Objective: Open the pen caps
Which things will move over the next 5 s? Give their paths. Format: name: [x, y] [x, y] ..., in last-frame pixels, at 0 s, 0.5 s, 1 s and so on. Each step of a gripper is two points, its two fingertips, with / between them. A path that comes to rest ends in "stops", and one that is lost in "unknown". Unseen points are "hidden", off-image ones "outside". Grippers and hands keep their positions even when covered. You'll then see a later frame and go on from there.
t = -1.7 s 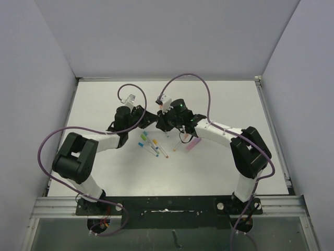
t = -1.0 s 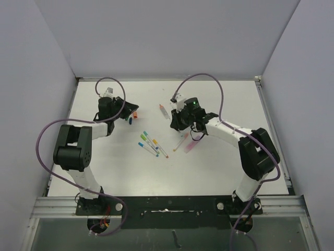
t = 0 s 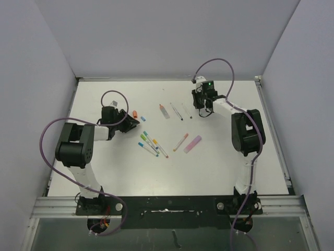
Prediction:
white pen with orange end: [161, 149] [161, 149] [161, 149] [161, 149] [161, 149] [161, 149] [161, 149] [162, 147] [166, 140] [163, 127] [162, 126]
yellow pen cap: [155, 142] [155, 142] [155, 142] [155, 142] [155, 142] hidden hidden hidden [158, 133] [157, 120] hidden
robot's left gripper: [136, 125]/[138, 122] [129, 118]/[136, 111] [128, 118]/[136, 109] [128, 118]/[136, 110] [127, 117]/[136, 109] [127, 118]/[136, 110] [126, 118]/[134, 110] [126, 118]/[134, 110] [134, 122]/[143, 114] [147, 123]/[155, 116] [152, 121]/[157, 116]
robot's right gripper: [194, 105]/[196, 104] [193, 107]/[195, 107] [189, 108]/[196, 106] [177, 104]/[190, 98] [163, 143]/[172, 133] [161, 150]/[168, 142] [161, 151]/[166, 145] [162, 151]/[164, 148] [167, 141]/[169, 140] [162, 129]/[164, 127] [158, 129]/[160, 127]

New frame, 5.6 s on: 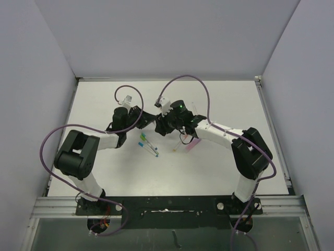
white pen with orange end: [161, 126] [160, 128] [160, 128] [163, 130] [164, 127] [161, 120] [159, 118] stops
robot's left gripper: [156, 117]/[157, 117] [158, 119]/[159, 118] [159, 118]/[159, 118] [142, 105]/[142, 104] [135, 114]/[136, 113] [132, 124]/[133, 123] [128, 128]/[131, 125] [123, 121]/[130, 113] stops
robot's right gripper: [155, 130]/[160, 126] [153, 128]/[158, 123] [156, 127]/[157, 126] [159, 130]/[161, 129] [159, 124]/[161, 122] [157, 120]/[159, 119] [157, 118]/[158, 117] [154, 117]/[160, 113] [155, 119]/[164, 110] [147, 138]/[154, 129] [149, 141]/[155, 133]

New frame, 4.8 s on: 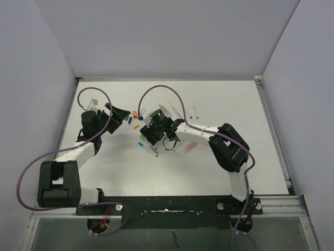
white pen with teal end: [150, 141] [150, 141] [150, 141] [150, 141] [155, 138] [157, 133] [155, 129] stops
teal pen cap: hidden hidden hidden hidden [151, 131] [150, 128] [148, 123] [147, 122] hidden hidden hidden
robot's left gripper: [121, 122]/[129, 112] [122, 122]/[129, 113] [122, 123]/[129, 113] [121, 122]/[129, 113] [123, 123]/[131, 113] [140, 127]/[149, 119] [145, 123]/[151, 117] [148, 119]/[150, 118] [151, 118]/[152, 118] [153, 119]/[154, 118] [148, 117]/[149, 116]
robot's right gripper: [148, 140]/[155, 132] [149, 142]/[155, 134] [149, 142]/[155, 135] [151, 143]/[155, 137] [152, 141]/[154, 139] [158, 134]/[159, 133] [153, 130]/[155, 129] [153, 130]/[154, 129] [149, 133]/[156, 127] [153, 130]/[154, 129] [152, 129]/[153, 127]

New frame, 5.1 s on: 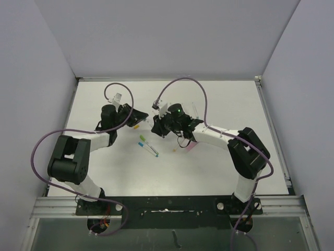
white pen with teal end: [156, 129] [176, 126] [201, 108] hidden [202, 110] [201, 111] hidden [201, 111] stops
robot's left gripper: [146, 115]/[147, 114] [131, 111]/[132, 110] [127, 128]/[128, 126] [125, 130]/[127, 127] [121, 121]/[125, 116] [118, 121]/[125, 111] [119, 121]/[125, 111] [119, 121]/[125, 111] stops
robot's right gripper: [153, 130]/[154, 128] [170, 127]/[172, 126] [198, 107]/[200, 106] [203, 109]/[205, 109] [199, 109]/[202, 108] [197, 109]/[204, 108] [160, 120]/[169, 113] [151, 139]/[157, 132] [148, 143]/[153, 137] [148, 145]/[153, 140] [151, 144]/[152, 142]

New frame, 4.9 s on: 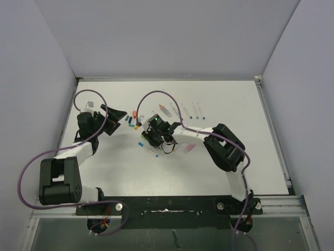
white pen with lime green end: [151, 143] [155, 138] [153, 133] [152, 132] [152, 133] [154, 134] [155, 136] [161, 140] [162, 128] [158, 124] [156, 124]
lime green pen cap: [144, 138] [147, 132] [144, 127] [144, 126] [145, 126] [146, 127] [143, 125] [130, 120] [128, 124] [131, 128] [132, 129]
robot's left gripper: [120, 123]/[126, 112] [131, 127]/[138, 117] [139, 128]/[145, 118] [144, 124]/[148, 118] [148, 122]/[148, 121] [151, 124]/[151, 123] [151, 123]/[151, 123] [131, 117]/[132, 116] [129, 121]/[130, 120] [130, 130]/[131, 128] [129, 132]/[131, 128]
robot's right gripper: [150, 144]/[152, 142] [154, 139]/[156, 137] [151, 132]/[153, 130] [150, 133]/[151, 131] [150, 133]/[151, 132] [148, 135]/[153, 129] [150, 133]/[151, 131] [156, 138]/[157, 136] [158, 127]/[159, 126] [156, 125]/[157, 124] [154, 125]/[156, 123]

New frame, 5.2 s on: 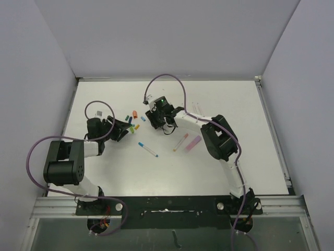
white pen with blue cap: [148, 150] [148, 150] [148, 150] [148, 150] [148, 149] [150, 146] [151, 133] [149, 134] [150, 133] [153, 134] [153, 132]
robot's left gripper: [128, 130]/[131, 125] [126, 126]/[131, 116] [127, 126]/[132, 116] [124, 126]/[128, 115] [122, 127]/[126, 116] [127, 130]/[131, 119] [140, 132]/[145, 123] [143, 128]/[146, 124] [146, 126]/[147, 125] stops
robot's right gripper: [153, 125]/[157, 121] [155, 131]/[164, 122] [150, 148]/[158, 138] [150, 154]/[155, 145] [149, 152]/[152, 147] [152, 148]/[153, 146] [151, 135]/[152, 133] [149, 136]/[150, 134] [146, 137]/[151, 132] [147, 134]/[149, 132] [148, 132]/[150, 131]

